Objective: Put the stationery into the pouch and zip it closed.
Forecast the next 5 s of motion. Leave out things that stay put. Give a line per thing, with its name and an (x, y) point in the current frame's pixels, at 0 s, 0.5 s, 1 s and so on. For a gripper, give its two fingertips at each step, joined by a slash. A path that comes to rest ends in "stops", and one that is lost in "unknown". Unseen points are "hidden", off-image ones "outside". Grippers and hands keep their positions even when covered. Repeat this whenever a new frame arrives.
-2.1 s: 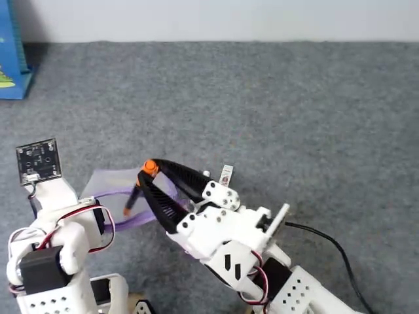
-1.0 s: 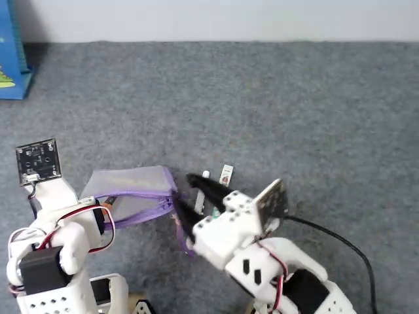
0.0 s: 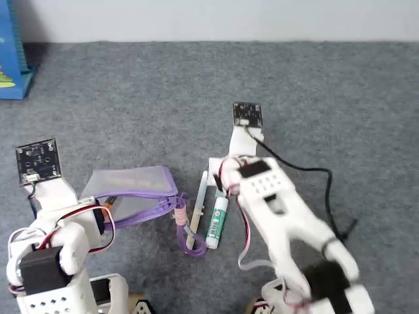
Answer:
purple mesh zipper pouch: (126, 196) (126, 196) (126, 196) (126, 196) (124, 197) (121, 198) (122, 191) stops
orange and black pen: (113, 198) (113, 198) (113, 198) (113, 198) (111, 199) (109, 199) (105, 198) (105, 198) (105, 198) (104, 198) (99, 196)
mint green eraser: (224, 181) (224, 181) (229, 183) (233, 177) (216, 176) (185, 185) (155, 192) (136, 185) (126, 175) (115, 194) (111, 194)
green and white glue stick: (217, 223) (217, 223) (217, 229) (217, 233) (217, 233) (217, 233) hidden hidden hidden hidden (217, 233)
pale yellow pen: (134, 183) (134, 183) (134, 183) (134, 183) (132, 183) (129, 184) (123, 185) stops
left gripper: (84, 213)/(92, 216) (84, 213)/(92, 216) (84, 213)/(92, 216) (84, 213)/(92, 216) (82, 214)/(90, 216) (79, 214)/(87, 217) (81, 200)/(89, 202) (81, 196)/(89, 198) stops
right gripper: (215, 178)/(238, 178) (217, 175)/(235, 177) (223, 173)/(238, 175) (224, 164)/(241, 163) (206, 165)/(224, 158) (177, 176)/(194, 161) (146, 188)/(161, 170) (126, 181)/(139, 164) (117, 172)/(128, 157) (135, 169)/(158, 145) (213, 190)/(236, 186)

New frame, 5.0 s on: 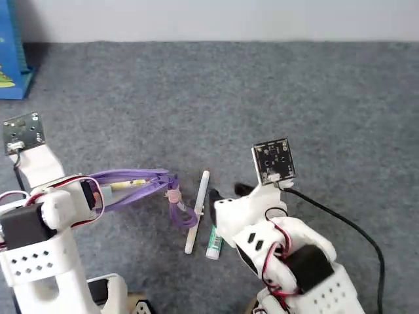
green and white glue stick: (217, 233) (216, 233) (215, 232) (220, 241) (216, 222) (195, 205) (153, 190) (122, 175) (118, 185) (115, 191) (113, 192)
right gripper: (213, 190)/(236, 186) (210, 202)/(233, 200) (207, 213)/(230, 213) (213, 223)/(229, 223) (206, 202)/(224, 199) (183, 190)/(203, 175) (142, 180)/(161, 158) (112, 167)/(129, 147) (118, 172)/(139, 147) (151, 177)/(176, 156) (200, 181)/(224, 175)

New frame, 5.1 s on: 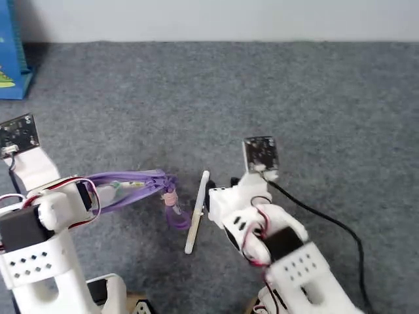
white and cream pen: (197, 212) (197, 212) (197, 212) (205, 217) (217, 205) (197, 203) (164, 184) (140, 169) (134, 173) (132, 182) (131, 188)
right gripper: (209, 182)/(233, 179) (202, 184)/(223, 184) (194, 182)/(214, 183) (206, 182)/(215, 183) (215, 168)/(226, 169) (191, 165)/(206, 160) (166, 151)/(185, 142) (138, 148)/(156, 137) (149, 163)/(165, 152) (169, 182)/(184, 170) (182, 200)/(199, 185)

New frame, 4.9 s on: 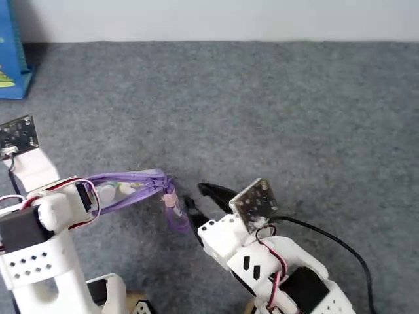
purple mesh zipper pouch: (122, 190) (122, 190) (122, 190) (122, 190) (122, 190) (122, 192) (152, 187) (188, 184) (208, 177) (238, 176) (264, 188)
orange and black pen: hidden hidden hidden hidden hidden hidden hidden (171, 155) (202, 142) (244, 144) (280, 170)
mint green eraser: (107, 188) (107, 188) (107, 188) (107, 188) (107, 188) (106, 190) hidden hidden (201, 152) (242, 154) (273, 178)
green and white glue stick: (110, 192) (110, 192) (110, 192) (110, 192) (110, 192) (110, 192) (139, 186) (185, 181) hidden (241, 166) (263, 188)
white and cream pen: (131, 188) (131, 188) (131, 188) (131, 188) (131, 188) (132, 191) (161, 188) (202, 196) (213, 198) (231, 194) (249, 195)
left gripper: (77, 198)/(84, 200) (77, 198)/(84, 200) (77, 198)/(84, 200) (77, 198)/(84, 200) (77, 198)/(84, 200) (77, 198)/(84, 200) (109, 187)/(117, 190) (152, 158)/(186, 165) (186, 146)/(237, 161) (220, 147)/(271, 166) (205, 133)/(260, 149)
right gripper: (185, 198)/(200, 185) (169, 210)/(198, 183) (159, 209)/(187, 184) (162, 198)/(185, 181) (159, 193)/(174, 178) (162, 200)/(176, 191) (181, 220)/(194, 211) (185, 244)/(198, 234) (184, 247)/(197, 238) (185, 244)/(199, 235) (193, 239)/(206, 230)

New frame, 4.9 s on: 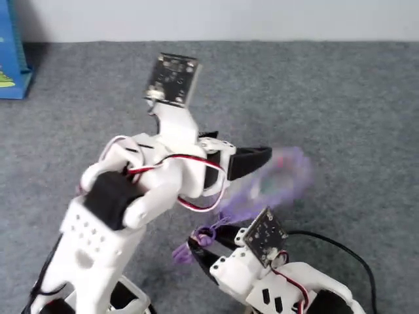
purple mesh zipper pouch: (263, 184) (268, 203) (270, 205) (271, 205) (273, 203) (275, 202) (278, 197) (280, 195) (282, 196) (284, 197) (286, 197)
orange and black pen: (277, 162) (293, 201) (295, 204) (295, 204) (297, 205) (298, 206) (299, 195) (300, 188) (302, 189) stops
mint green eraser: (272, 173) (276, 200) (278, 203) (279, 203) (282, 202) (284, 201) (285, 194) (286, 190) stops
green and white glue stick: (263, 185) (264, 200) (264, 200) (265, 200) (267, 198) (269, 196) (267, 194) (267, 194) (269, 194) (271, 195) (273, 195)
white and cream pen: (249, 195) (251, 194) (252, 194) (253, 194) (255, 191) (258, 188) (257, 187) (257, 188) (259, 190) (260, 191) (262, 193)
pale yellow pen: hidden (246, 187) (246, 187) (247, 186) (251, 183) (255, 179) (257, 180) (258, 182) (258, 184) (257, 186) (256, 187)
left gripper: (217, 133)/(272, 150) (158, 132)/(215, 142) (150, 155)/(201, 178) (156, 178)/(201, 207) (184, 183)/(218, 213) (213, 187)/(235, 219) (230, 193)/(244, 218) (238, 201)/(249, 219) (239, 205)/(250, 223) (238, 206)/(253, 226) (236, 207)/(256, 229)
right gripper: (190, 239)/(203, 230) (204, 237)/(217, 228) (226, 239)/(239, 229) (228, 238)/(240, 228) (233, 235)/(246, 225) (239, 233)/(251, 222) (242, 234)/(254, 223) (244, 235)/(255, 225) (247, 234)/(260, 224) (254, 232)/(269, 220) (260, 230)/(278, 217)

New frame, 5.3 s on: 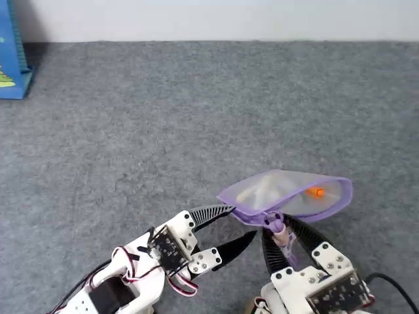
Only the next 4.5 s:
purple mesh zipper pouch: (287, 198) (287, 199) (285, 201) (281, 203) (278, 205) (266, 204) (261, 200) (276, 206) (295, 214) (270, 205)
orange and black pen: (306, 190) (308, 192) (306, 192) (301, 193) (297, 193) (285, 190) (283, 186) (291, 186) (301, 186) hidden
mint green eraser: (289, 192) (289, 193) (288, 196) (286, 199) (284, 202) (272, 198) (266, 196) (271, 195) (278, 196) (263, 194)
green and white glue stick: (274, 195) (274, 196) (273, 199) (269, 202) (266, 205) (257, 206) (253, 205) (268, 207) (286, 209) (266, 206)
white and cream pen: (263, 194) (263, 195) (260, 198) (256, 202) (253, 207) (242, 208) (239, 207) (257, 217) (280, 228) (261, 222)
pale yellow pen: (256, 188) (256, 189) (254, 192) (252, 197) (249, 201) (240, 202) (239, 202) (249, 210) (261, 220) (250, 216)
left gripper: (236, 208)/(257, 231) (242, 210)/(260, 236) (244, 214)/(258, 238) (245, 218)/(255, 237) (245, 223)/(251, 236) (232, 222)/(237, 234) (227, 219)/(232, 231) (226, 219)/(229, 227) (225, 220)/(226, 223) (183, 190)/(186, 192)
right gripper: (264, 228)/(283, 215) (263, 230)/(282, 217) (263, 233)/(281, 220) (263, 237)/(282, 224) (264, 241)/(283, 228) (274, 215)/(289, 203) (306, 184)/(323, 177) (335, 171)/(354, 168) (363, 164)/(382, 164) (302, 153)/(318, 147)

